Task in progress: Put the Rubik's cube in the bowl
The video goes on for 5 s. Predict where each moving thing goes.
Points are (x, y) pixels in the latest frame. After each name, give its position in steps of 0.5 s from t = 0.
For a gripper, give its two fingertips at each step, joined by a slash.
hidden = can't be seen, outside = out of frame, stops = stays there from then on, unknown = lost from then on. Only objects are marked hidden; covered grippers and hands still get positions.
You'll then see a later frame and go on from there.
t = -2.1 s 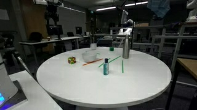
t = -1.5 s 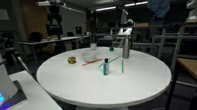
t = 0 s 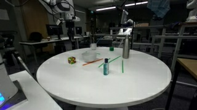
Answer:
gripper: (73, 41)/(71, 41) (74, 49)/(71, 48) (75, 49)/(71, 48) (75, 52)/(70, 50) (75, 53)/(70, 52) (74, 55)/(70, 53) (73, 57)/(69, 55) (73, 58)/(69, 56) (76, 58)/(72, 57) stops

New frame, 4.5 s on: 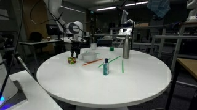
Rubik's cube: (72, 60) (72, 60) (72, 60) (71, 59) (71, 59) (72, 54) (75, 49) (79, 48) (82, 47) (85, 47) (87, 48)
gripper: (77, 58)/(72, 57) (76, 59)/(72, 57) (75, 59)/(71, 58) (73, 61)/(70, 59) (73, 60)/(70, 59) (73, 54)/(71, 53) (77, 49)/(74, 49) (81, 47)/(78, 47) (84, 46)/(81, 46) (87, 46)/(84, 46) (89, 48)/(86, 48)

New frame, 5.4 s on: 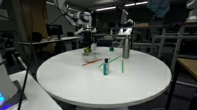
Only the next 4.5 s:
Rubik's cube: (87, 50) (87, 52) (88, 52) (89, 52) (90, 53) (89, 55) (89, 56) stops
gripper: (89, 50)/(86, 50) (89, 51)/(86, 51) (90, 51)/(87, 51) (92, 51)/(88, 51) (92, 53)/(89, 53) (92, 55)/(89, 54) (92, 55)/(88, 55) (93, 54)/(88, 54) (94, 50)/(89, 50) (91, 38)/(86, 38)

